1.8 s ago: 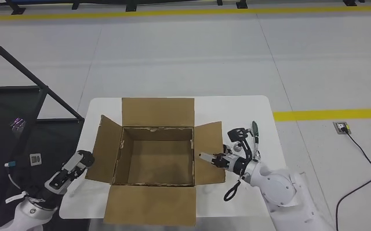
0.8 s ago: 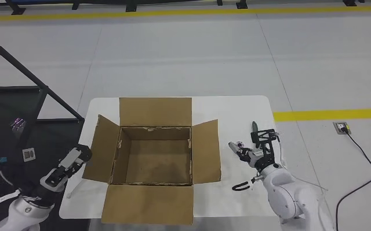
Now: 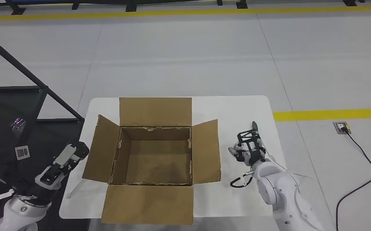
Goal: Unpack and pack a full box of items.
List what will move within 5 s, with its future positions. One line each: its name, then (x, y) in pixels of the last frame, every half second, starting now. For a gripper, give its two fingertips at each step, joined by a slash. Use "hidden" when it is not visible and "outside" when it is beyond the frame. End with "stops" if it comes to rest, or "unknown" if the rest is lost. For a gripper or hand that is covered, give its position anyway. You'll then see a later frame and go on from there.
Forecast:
small purple and white spool: (239, 146) (239, 146) (245, 138) (250, 129) (186, 141) hidden hidden hidden (155, 155) stops
robot's left gripper: (82, 144)/(71, 148) (82, 144)/(71, 148) (82, 144)/(71, 148) (82, 144)/(71, 148) (63, 148)/(42, 149) (53, 156)/(27, 156) stops
robot's right gripper: (227, 150)/(258, 141) (229, 150)/(249, 142) (231, 147)/(243, 143) (247, 129)/(253, 128) (179, 143)/(185, 139) (149, 151)/(154, 147) (151, 155)/(155, 151) (139, 165)/(160, 146) (126, 160)/(153, 134) (233, 143)/(284, 137) (251, 133)/(284, 134)

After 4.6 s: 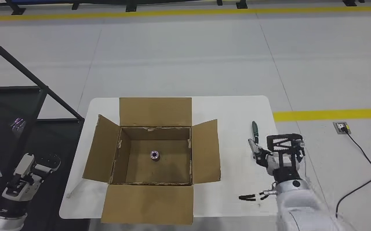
green-handled ratchet wrench: (256, 140) (256, 140) (256, 140) (257, 140) (238, 138) (204, 135) (170, 133) hidden hidden hidden hidden
robot's left gripper: (53, 156)/(27, 156) (53, 156)/(27, 156) (53, 156)/(27, 156) (53, 156)/(27, 156) (53, 156)/(27, 156) (53, 156)/(27, 156) (53, 156)/(27, 156) (53, 156)/(27, 156) (53, 156)/(27, 156) (77, 158)/(72, 157) (109, 169)/(118, 173)
robot's right gripper: (245, 142)/(293, 138) (249, 135)/(279, 135) (251, 139)/(266, 139) (251, 141)/(262, 141) (249, 122)/(250, 122) (206, 126)/(207, 125) (169, 136)/(170, 135) (171, 150)/(171, 149) (167, 160)/(175, 154) (140, 166)/(167, 139) (143, 173)/(174, 141)

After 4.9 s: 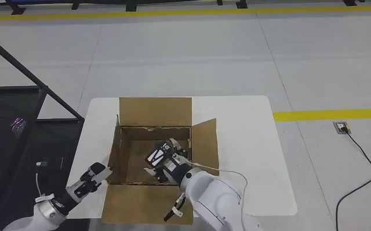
brown cardboard box: (157, 160) (157, 160) (157, 160) (152, 160) (151, 161) (151, 161) (151, 161) (152, 155) (153, 148) (153, 149) (152, 157)
robot's left gripper: (102, 167)/(110, 170) (125, 167)/(138, 170) (129, 166)/(144, 166) (129, 165)/(145, 165) (123, 161)/(135, 158) (95, 182)/(96, 181) (111, 206)/(116, 210) (113, 200)/(107, 208) (111, 172)/(97, 168) (117, 165)/(118, 155) (122, 162)/(128, 153)
robot's right gripper: (143, 173)/(173, 141) (176, 160)/(207, 133) (209, 148)/(231, 144) (185, 162)/(203, 147) (156, 160)/(176, 147) (154, 163)/(176, 147) (152, 161)/(173, 142) (177, 119)/(199, 115) (179, 104)/(199, 106) (181, 106)/(191, 108) (186, 130)/(186, 128)

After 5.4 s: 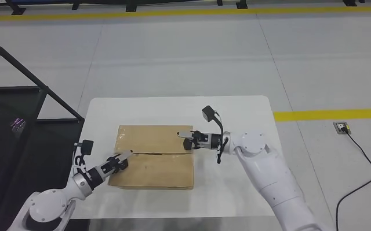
strip of clear tape: (91, 176) (91, 176) (92, 176) (92, 176) (92, 176) (92, 176) (81, 168) (71, 160) (61, 151) (81, 145) (101, 139)
robot's left gripper: (124, 160)/(131, 151) (125, 158)/(134, 149) (116, 154)/(118, 145) (92, 166)/(73, 154) (94, 170)/(78, 158) (99, 188)/(85, 174) (107, 172)/(94, 155) (95, 150)/(75, 136) (92, 146)/(72, 138) (97, 144)/(78, 136) (115, 140)/(102, 130)
robot's right gripper: (178, 133)/(185, 142) (172, 139)/(178, 149) (175, 139)/(181, 150) (175, 140)/(181, 150) (175, 140)/(181, 150) (175, 140)/(181, 150) (175, 140)/(181, 150) (175, 140)/(181, 150) (168, 151)/(178, 149) (175, 177)/(181, 157) (182, 178)/(187, 159)

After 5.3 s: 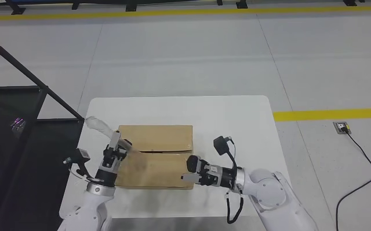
strip of clear tape: (114, 136) (108, 137) (126, 141) (158, 149) (184, 158) (184, 158) (183, 158) (183, 157) (182, 154) (182, 149) (177, 146)
robot's left gripper: (125, 141)/(116, 133) (118, 139)/(99, 132) (129, 139)/(116, 134) (156, 141)/(159, 139) (151, 139)/(149, 136) (122, 138)/(102, 135) (105, 146)/(81, 144) (104, 148)/(80, 147) (103, 150)/(79, 148) (104, 152)/(82, 149) (107, 169)/(90, 185)
robot's right gripper: (183, 179)/(188, 161) (183, 177)/(190, 161) (184, 175)/(190, 159) (199, 175)/(203, 159) (200, 161)/(205, 156) (209, 159)/(216, 156) (205, 156)/(217, 151) (205, 150)/(213, 145) (204, 145)/(205, 144) (203, 140)/(203, 140) (201, 134)/(201, 134)

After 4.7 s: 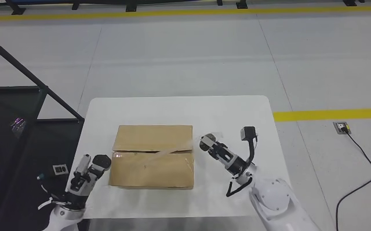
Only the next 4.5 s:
strip of clear tape: (181, 147) (174, 145) (167, 146) (162, 147) (158, 148) (153, 149) (151, 149) stops
robot's left gripper: (106, 157)/(85, 157) (107, 169)/(91, 184) (104, 155)/(116, 173) (97, 150)/(122, 166) (89, 149)/(113, 159) (83, 149)/(106, 154) (84, 151)/(106, 151) (85, 148)/(107, 147) (91, 147)/(113, 146) (97, 149)/(120, 149)
robot's right gripper: (202, 137)/(202, 137) (201, 134)/(201, 134) (193, 134)/(193, 134) (190, 135)/(190, 135) (185, 139)/(185, 139) (180, 140)/(180, 140) (174, 140)/(174, 141) stops

